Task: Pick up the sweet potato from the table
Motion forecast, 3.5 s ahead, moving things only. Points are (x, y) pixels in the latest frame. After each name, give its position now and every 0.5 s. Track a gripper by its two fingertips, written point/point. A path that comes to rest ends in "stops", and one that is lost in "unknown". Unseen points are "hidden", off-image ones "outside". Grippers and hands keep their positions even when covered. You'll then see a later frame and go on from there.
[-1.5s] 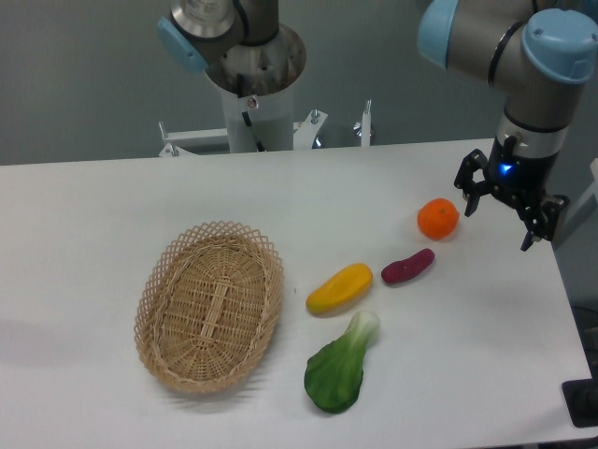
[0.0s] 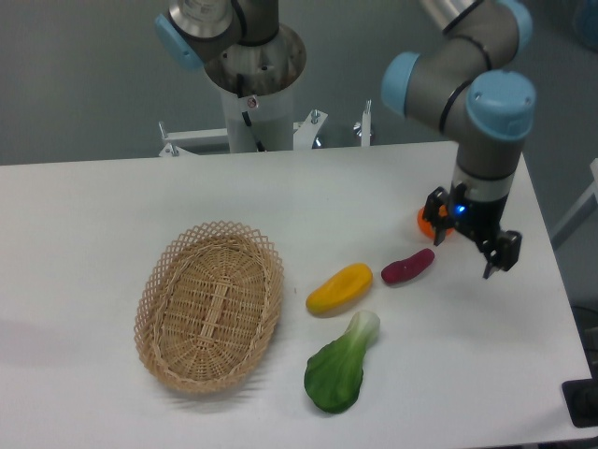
purple sweet potato: (407, 267) (407, 267) (407, 267) (407, 267) (407, 267) (429, 281) (452, 300) (452, 297)
gripper: (488, 270)/(442, 241) (454, 286)/(415, 254) (428, 283)/(397, 247) (420, 280)/(389, 247) (411, 274)/(400, 263) (438, 282)/(428, 273) (465, 307)/(451, 300) (464, 304)/(447, 297)

